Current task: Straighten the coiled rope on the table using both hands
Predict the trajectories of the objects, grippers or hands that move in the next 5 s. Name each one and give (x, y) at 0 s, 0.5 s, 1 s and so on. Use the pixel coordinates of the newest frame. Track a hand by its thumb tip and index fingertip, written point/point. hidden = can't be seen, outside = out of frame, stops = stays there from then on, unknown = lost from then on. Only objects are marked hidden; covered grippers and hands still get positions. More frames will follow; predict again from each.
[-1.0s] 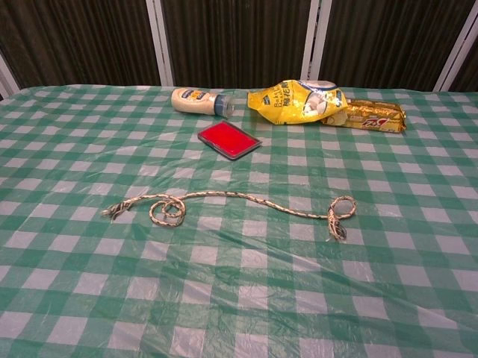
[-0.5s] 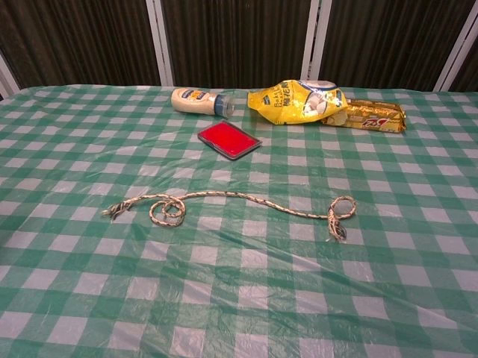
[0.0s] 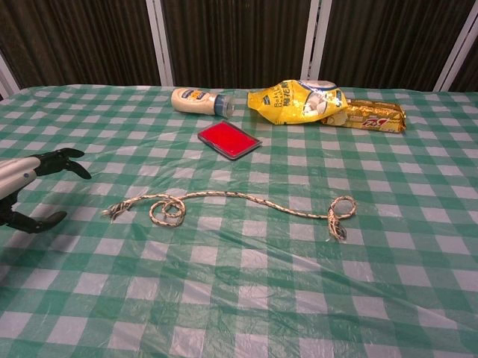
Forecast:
beige braided rope: (235, 204) (235, 204) (235, 204) (235, 204) (234, 204) (230, 205) (228, 205) (228, 205) (228, 205) (224, 203) (214, 199)
left robot hand: (65, 214)/(90, 177) (103, 208)/(119, 184) (117, 212)/(130, 195) (117, 213)/(122, 205) (115, 207)/(117, 200) (106, 208)/(109, 201) (103, 208)/(105, 201) (103, 208)/(105, 201) (103, 209)/(104, 201) (90, 198)/(92, 192) (62, 174)/(64, 167)
right robot hand: outside outside outside outside outside (397, 238)/(358, 205) (348, 232)/(323, 216) (339, 233)/(323, 222) (338, 231)/(330, 225) (352, 219)/(346, 213) (382, 191)/(378, 184)

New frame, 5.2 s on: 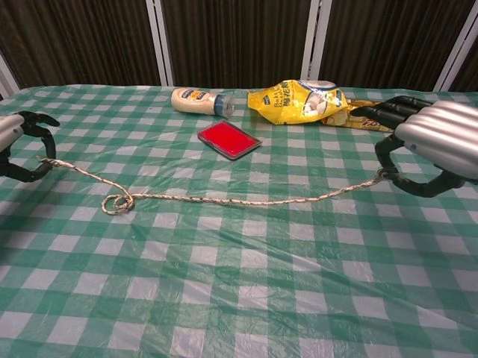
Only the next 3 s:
beige braided rope: (211, 197) (226, 190) (238, 186) (245, 180) (248, 182) (249, 193) (252, 194)
left robot hand: (51, 165)/(52, 157) (25, 157)/(27, 151) (18, 159)/(19, 153) (11, 165)/(13, 158) (12, 175)/(15, 169) (14, 179)/(17, 153) (15, 179)/(16, 135)
right robot hand: (394, 180)/(391, 173) (445, 166)/(442, 159) (473, 158)/(471, 151) (477, 157)/(477, 150) outside (477, 193)/(477, 171) (477, 210)/(477, 175)

